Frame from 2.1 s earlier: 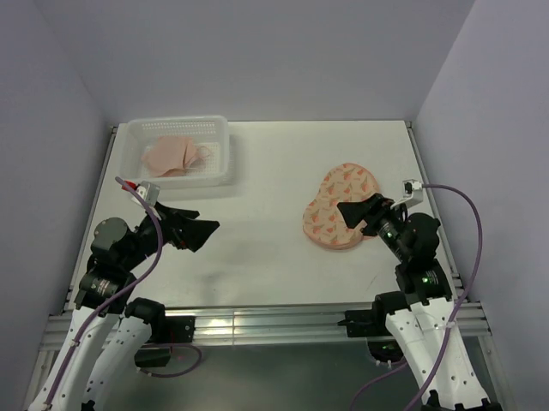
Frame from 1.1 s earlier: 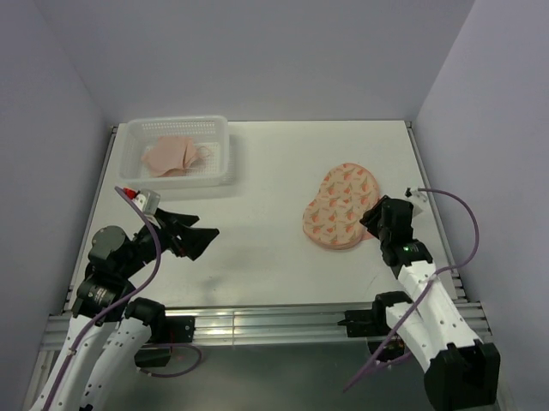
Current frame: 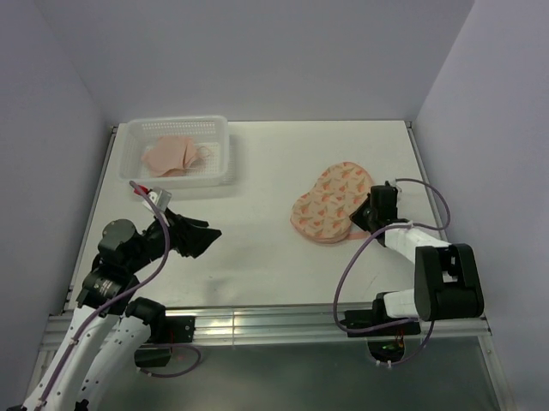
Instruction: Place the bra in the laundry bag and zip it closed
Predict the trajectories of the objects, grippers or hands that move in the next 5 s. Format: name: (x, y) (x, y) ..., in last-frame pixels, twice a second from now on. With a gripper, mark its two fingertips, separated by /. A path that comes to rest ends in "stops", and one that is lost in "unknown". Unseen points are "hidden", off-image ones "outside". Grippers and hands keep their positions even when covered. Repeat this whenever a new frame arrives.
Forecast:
pink patterned laundry bag: (332, 203) (300, 215) (272, 228) (273, 228) (272, 227) (270, 225) (267, 227) (252, 233) (239, 237) (236, 235) (237, 231)
robot's left gripper: (208, 223)/(220, 231) (218, 227)/(228, 232) (252, 241)/(262, 245) (276, 250)/(289, 255) (284, 249)/(292, 253) (287, 245)/(287, 245) (257, 237)/(257, 237) (209, 239)/(209, 239) (197, 242)/(197, 242) (193, 239)/(193, 239) (188, 234)/(188, 234)
robot's right gripper: (352, 216)/(353, 217) (312, 231)/(312, 231) (286, 232)/(302, 231) (320, 226)/(323, 226) (324, 226)/(327, 227) (313, 231)/(324, 234) (285, 243)/(296, 245) (287, 239)/(287, 239) (254, 253)/(265, 253) (254, 255)/(257, 256) (276, 237)/(276, 237)

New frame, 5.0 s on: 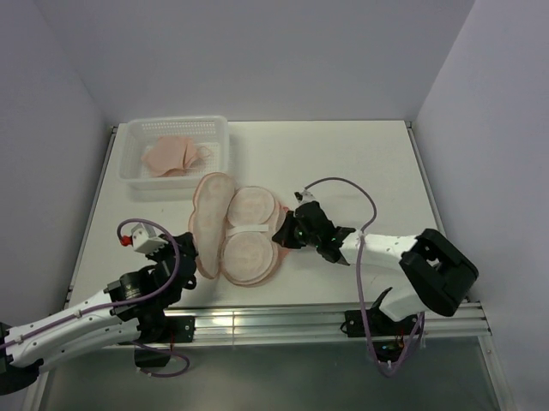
pale pink bra: (172, 156) (172, 156) (172, 156) (172, 156) (172, 156) (172, 156) (174, 154) (198, 140) (254, 137) (320, 166) (351, 186)
robot's left gripper: (188, 233)/(188, 233) (165, 243)/(183, 229) (179, 194)/(196, 184) (169, 136)/(182, 125) (179, 138)/(195, 131) (183, 149)/(196, 145) (192, 148)/(192, 148) (190, 101)/(190, 101) (260, 90)/(260, 90) (335, 141)/(335, 141) (329, 154)/(355, 158)
robot's right gripper: (274, 239)/(274, 239) (286, 247)/(286, 247) (284, 244)/(284, 244) (269, 240)/(286, 236) (271, 234)/(287, 230) (273, 233)/(288, 229) (271, 234)/(287, 229) (278, 219)/(294, 215) (309, 206)/(326, 206) (333, 212)/(347, 212) (340, 217)/(342, 217)

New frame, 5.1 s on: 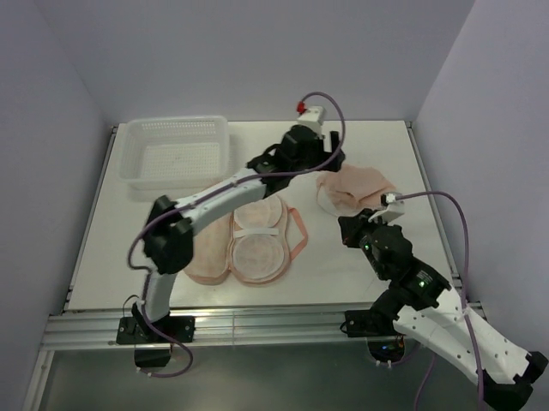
pale pink bra: (354, 188) (355, 188) (355, 188) (355, 189) (355, 191) (355, 193) (357, 187) (364, 183) (358, 199) (329, 197) (324, 210)
robot's left gripper: (318, 152)/(343, 156) (255, 206)/(272, 209) (243, 219)/(258, 226) (246, 226)/(261, 233) (245, 226)/(261, 233) (241, 224)/(256, 231) (244, 226)/(260, 232) (263, 225)/(281, 232) (305, 209)/(325, 227) (314, 187)/(334, 202) (320, 195)/(320, 195)
robot's right gripper: (339, 218)/(340, 218) (342, 200)/(348, 201) (340, 185)/(353, 183) (340, 177)/(350, 175) (343, 175)/(352, 174) (344, 183)/(350, 182) (351, 181)/(351, 181) (388, 154)/(388, 154) (364, 166)/(364, 166) (342, 172)/(342, 172) (334, 174)/(334, 174)

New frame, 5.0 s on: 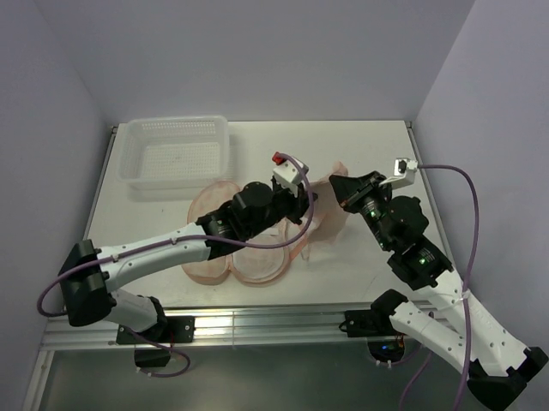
pale pink bra: (323, 211) (280, 225) (274, 241) (270, 241) (266, 244) (257, 237) (254, 239) (252, 238) (254, 236) stops
robot's left gripper: (316, 195)/(316, 195) (277, 212)/(277, 212) (269, 224)/(269, 224) (269, 226)/(269, 226) (234, 197)/(258, 217) (200, 179)/(229, 196) (206, 182)/(236, 197) (207, 182)/(236, 196) (208, 180)/(236, 193) (211, 182)/(238, 194) (223, 206)/(240, 210)
robot's right gripper: (331, 176)/(332, 176) (299, 208)/(315, 187) (283, 237)/(285, 203) (267, 225)/(268, 222) (261, 218)/(261, 218) (247, 208)/(247, 208) (236, 217)/(236, 217) (241, 209)/(241, 209) (240, 208)/(240, 208) (243, 206)/(243, 206) (255, 193)/(255, 193)

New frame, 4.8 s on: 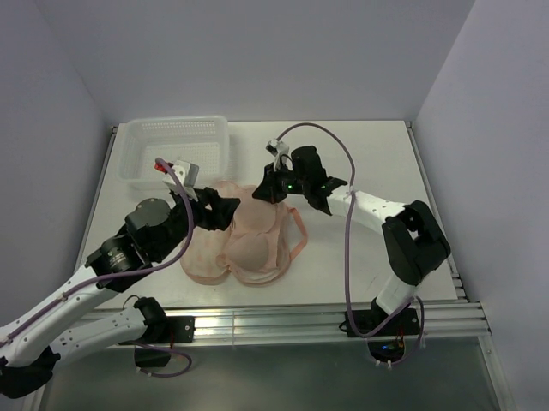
robot's left gripper: (218, 192)/(239, 198) (222, 230)/(238, 231) (227, 234)/(240, 235) (231, 239)/(244, 239) (220, 238)/(237, 238) (218, 241)/(236, 240) (226, 242)/(244, 243) (212, 226)/(231, 223) (163, 234)/(176, 222) (168, 233)/(178, 223) (176, 242)/(189, 231)
robot's right gripper: (253, 195)/(253, 195) (256, 192)/(256, 192) (258, 194)/(258, 194) (257, 195)/(257, 195) (254, 202)/(256, 201) (244, 200)/(256, 197) (249, 183)/(269, 177) (267, 210)/(267, 210) (264, 207)/(274, 206) (280, 224)/(285, 223) (276, 225)/(281, 224)

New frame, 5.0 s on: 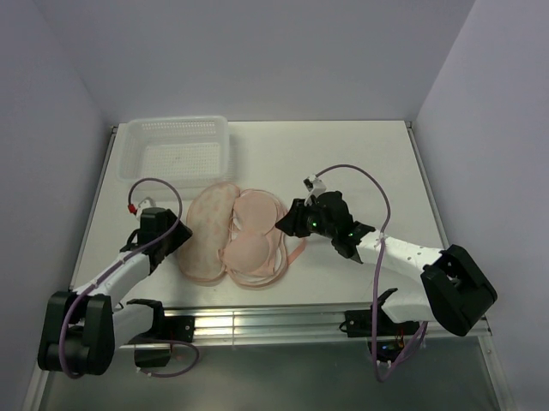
pink patterned laundry bag: (233, 235) (235, 235) (238, 233) (247, 235) (254, 235) (256, 235) (254, 235) (254, 235) (255, 235) (261, 229) (265, 226)
robot's left gripper: (177, 241)/(189, 231) (181, 237)/(181, 237) (197, 219)/(197, 219) (228, 215)/(228, 215) (270, 220)/(278, 219) (244, 186)/(260, 182) (205, 214)/(224, 206) (212, 215)/(230, 207) (215, 215)/(231, 208) (220, 217)/(223, 216) (228, 233)/(228, 233)
robot's right gripper: (276, 225)/(281, 224) (280, 224)/(288, 223) (289, 235)/(289, 235) (275, 234)/(276, 234) (275, 225)/(283, 225) (289, 245)/(310, 246) (274, 275)/(295, 275) (266, 273)/(285, 270) (271, 267)/(277, 267) (292, 252)/(292, 252) (302, 232)/(302, 232)

